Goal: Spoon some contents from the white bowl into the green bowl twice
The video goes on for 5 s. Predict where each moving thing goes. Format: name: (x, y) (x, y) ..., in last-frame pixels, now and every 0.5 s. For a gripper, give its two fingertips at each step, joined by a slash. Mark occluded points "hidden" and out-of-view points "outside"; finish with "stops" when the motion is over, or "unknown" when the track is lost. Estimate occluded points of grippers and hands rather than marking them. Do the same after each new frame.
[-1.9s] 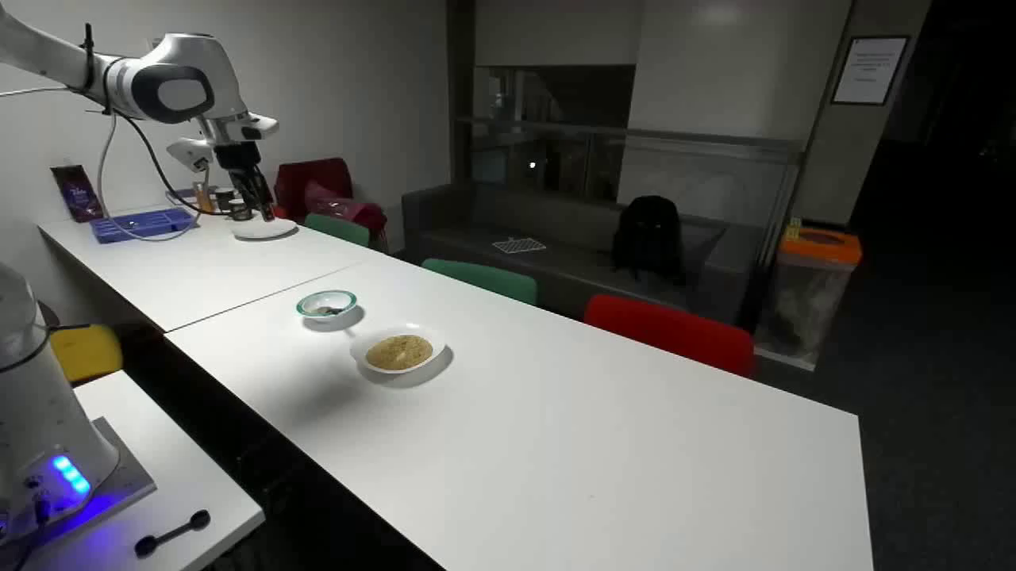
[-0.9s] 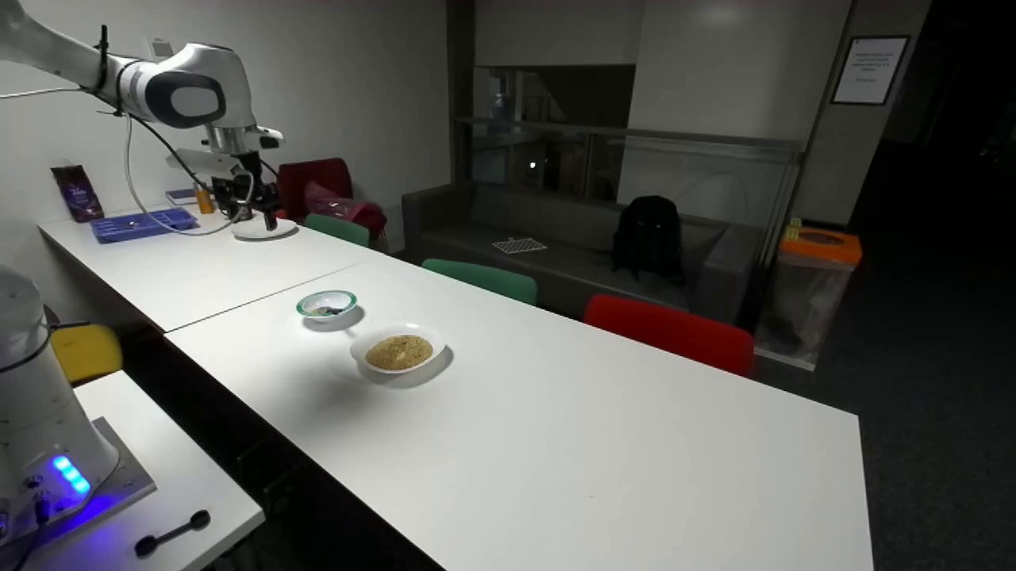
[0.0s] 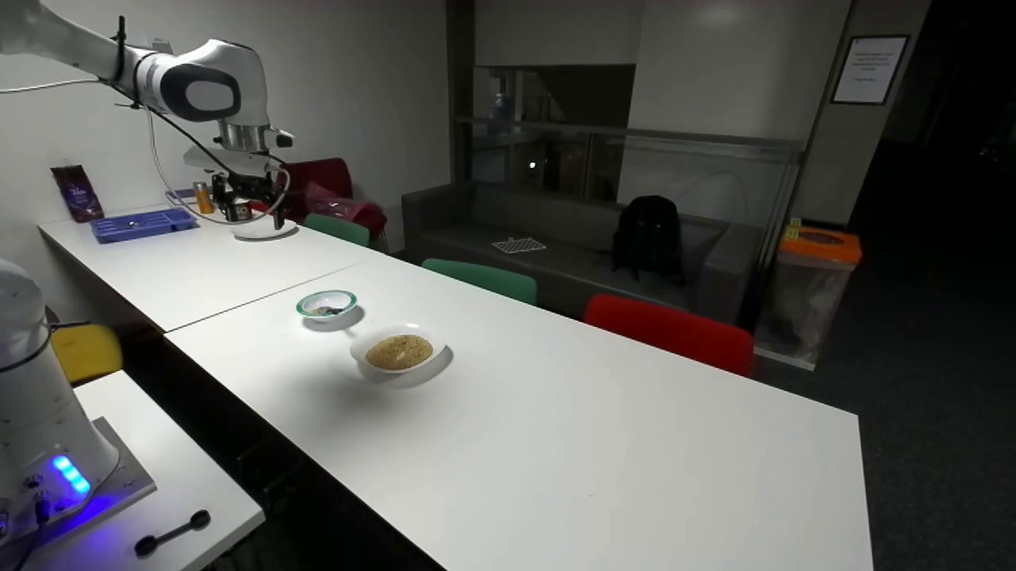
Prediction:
gripper: (278, 230)/(236, 225) (264, 243)/(218, 240) (280, 259)/(237, 260) (313, 263)/(275, 272) (315, 265)/(277, 274) (312, 278)/(274, 282) (323, 276)/(285, 284) (332, 286)/(297, 297) (336, 293)/(302, 303) (348, 299)/(314, 308) (353, 305)/(320, 314)

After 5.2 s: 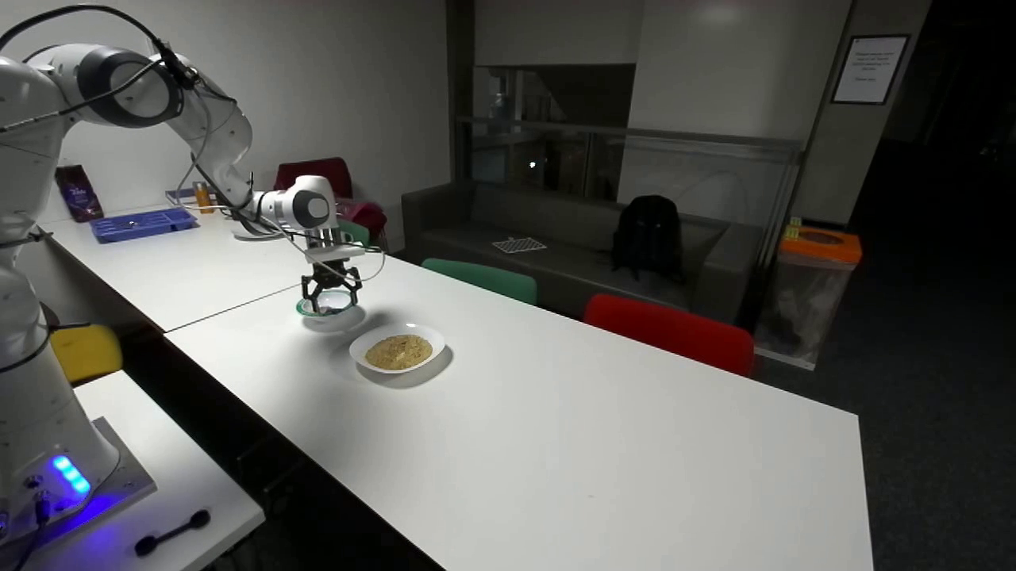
small dark spoon: (330, 311) (333, 310) (335, 307) (336, 302) (338, 298) (339, 284) (341, 269) (342, 277) (343, 284) (342, 291) (342, 298)
gripper: (353, 306)/(320, 314) (351, 310)/(327, 316) (342, 315)/(337, 316) (342, 315)/(338, 316) (343, 308)/(339, 309) (346, 290)/(342, 290) (349, 264)/(345, 265) (350, 264)/(345, 265) (349, 286)/(344, 287) (349, 302)/(344, 302) (347, 306)/(341, 306)

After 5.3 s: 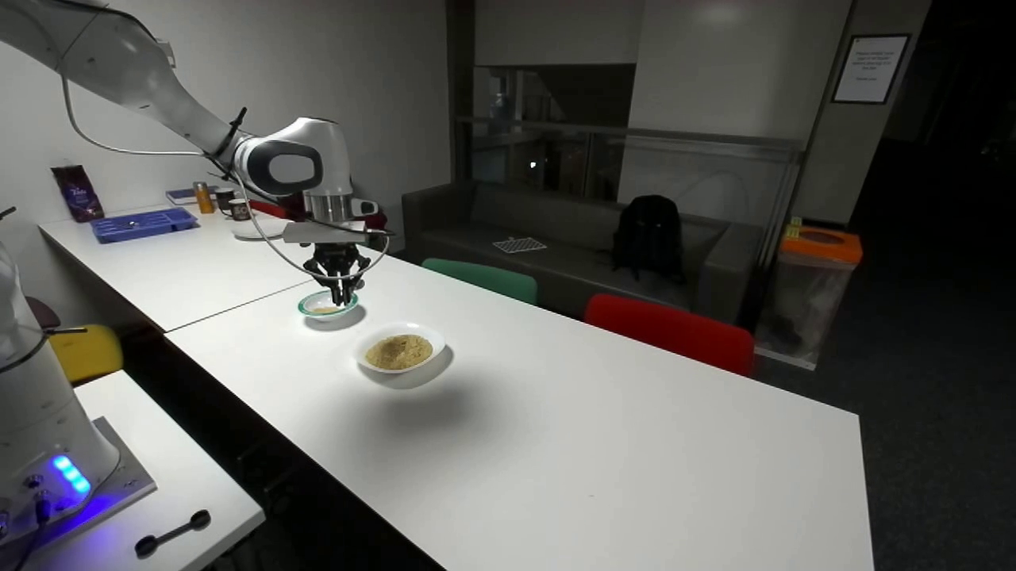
small dark spoon: (341, 301) (341, 301) (341, 301) (341, 301) (344, 307) (353, 326) (361, 341) (366, 348) (372, 353) (377, 358) (380, 361)
gripper: (347, 306)/(341, 306) (347, 306)/(341, 306) (347, 306)/(341, 306) (347, 306)/(341, 306) (346, 311)/(341, 311) (353, 334)/(348, 335) (357, 352)/(351, 352) (360, 353)/(354, 353) (368, 356)/(363, 356) (375, 363)/(370, 363) (374, 364)/(368, 363)

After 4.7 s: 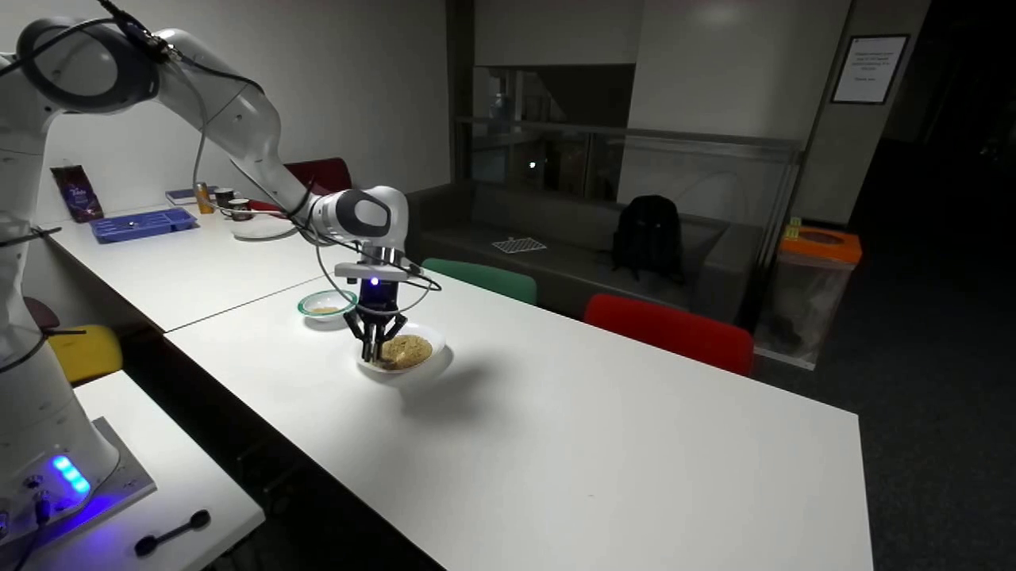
small dark spoon: (379, 360) (380, 361) (382, 362) (383, 363) (386, 364) (387, 358) (391, 353) (396, 350) (396, 347) (396, 345) (393, 339)
gripper: (375, 363)/(370, 363) (373, 363)/(368, 363) (373, 364)/(368, 363) (377, 365)/(372, 365) (380, 363)/(375, 363) (379, 358)/(374, 357) (384, 356)/(379, 355) (389, 356)/(384, 356) (392, 357)/(387, 356) (390, 357)/(385, 357) (388, 346)/(384, 346)

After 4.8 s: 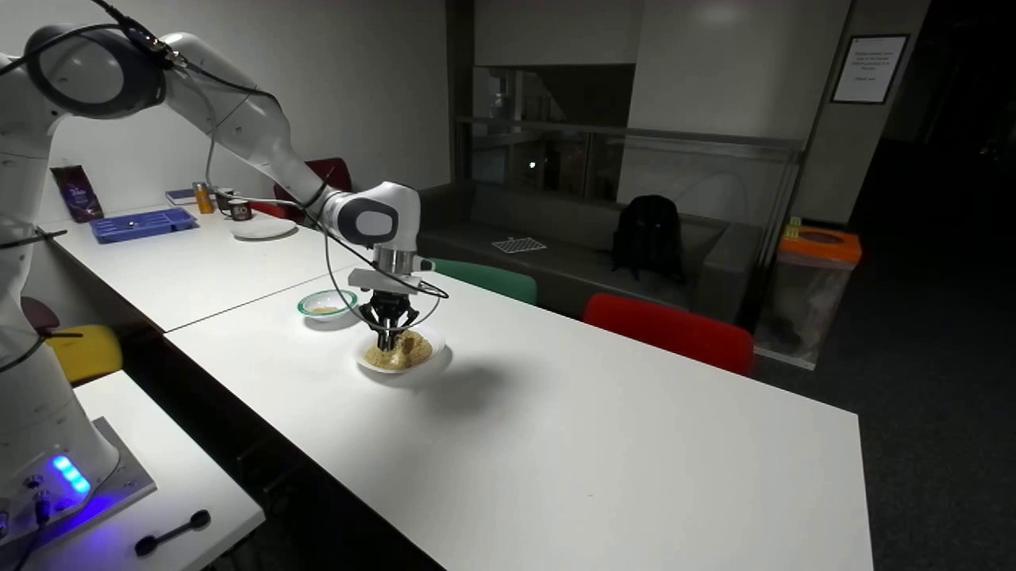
small dark spoon: (395, 344) (391, 331) (386, 319) (378, 315) (365, 309) (354, 304) (346, 299) (337, 295) (327, 291) stops
gripper: (389, 352)/(384, 351) (387, 336)/(382, 336) (384, 328)/(379, 327) (378, 324)/(373, 324) (368, 319)/(363, 319) (359, 313)/(354, 312) (351, 307)/(346, 307) (342, 302)/(337, 303) stops

